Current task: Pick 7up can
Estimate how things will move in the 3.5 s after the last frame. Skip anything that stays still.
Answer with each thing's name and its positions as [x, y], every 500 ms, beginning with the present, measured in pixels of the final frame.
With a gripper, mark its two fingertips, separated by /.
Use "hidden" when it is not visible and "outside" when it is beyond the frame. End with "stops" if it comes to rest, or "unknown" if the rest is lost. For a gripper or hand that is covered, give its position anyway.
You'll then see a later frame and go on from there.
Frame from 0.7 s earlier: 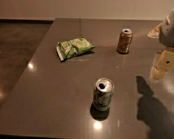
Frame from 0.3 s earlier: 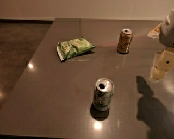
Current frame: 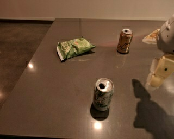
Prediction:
green and silver 7up can: [103, 94] [103, 94] [103, 94] [103, 94] [103, 94] [103, 93] [104, 83] [106, 75]
robot gripper: [143, 41]/[149, 89] [130, 51]/[138, 101] [118, 58]/[126, 111] [108, 66]/[114, 114] [98, 76]/[102, 111] [96, 80]/[98, 102] [97, 69]/[100, 92] [98, 61]/[101, 84]

